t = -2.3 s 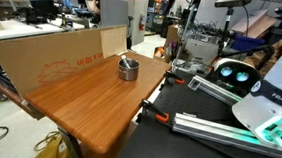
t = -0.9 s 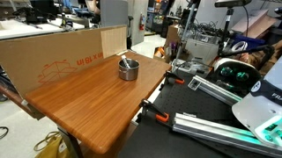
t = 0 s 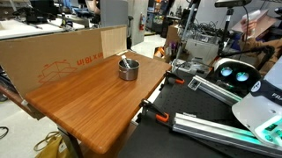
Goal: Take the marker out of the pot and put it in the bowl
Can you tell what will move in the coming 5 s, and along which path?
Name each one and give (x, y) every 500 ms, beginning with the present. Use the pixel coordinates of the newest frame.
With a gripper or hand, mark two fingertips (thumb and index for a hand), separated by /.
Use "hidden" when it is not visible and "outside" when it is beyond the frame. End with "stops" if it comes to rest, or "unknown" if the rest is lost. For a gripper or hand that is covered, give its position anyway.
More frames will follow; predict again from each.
human hand: (249, 20)/(243, 18) (251, 14)/(245, 12) (251, 13)/(245, 12) (250, 22)/(243, 21) (251, 29)/(242, 27) (250, 31)/(241, 30) (250, 32)/(242, 32) (251, 33)/(242, 32) (251, 33)/(241, 32) (250, 29)/(241, 28) (248, 17)/(240, 16)
gripper: (164, 16)/(163, 11) (164, 16)/(163, 11) (160, 22)/(156, 15) (149, 36)/(141, 31) (141, 52)/(130, 50) (137, 56)/(125, 56) (135, 59)/(122, 60) (134, 60)/(123, 61) (130, 62)/(127, 63) (129, 62)/(126, 63) (127, 55)/(124, 55)

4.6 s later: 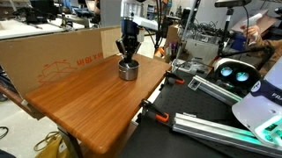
white marker with black cap: (128, 65) (125, 58) (125, 34) (133, 34) (133, 43) (132, 53) (132, 58) stops
human hand: (250, 28)/(241, 27) (247, 14)/(240, 13) (236, 23)/(230, 24) (232, 36)/(227, 38) (233, 44)/(228, 45) (235, 51)/(230, 53) (237, 54)/(231, 56) (237, 53)/(231, 55) (242, 37)/(237, 38) outside outside
gripper: (129, 62)/(126, 63) (126, 51)/(124, 51) (128, 30)/(125, 28) (137, 28)/(134, 26) (134, 42)/(131, 41) (135, 56)/(132, 56) (134, 58)/(130, 58) (136, 59)/(126, 58) (136, 55)/(124, 55) (136, 44)/(124, 43) (135, 45)/(124, 44)

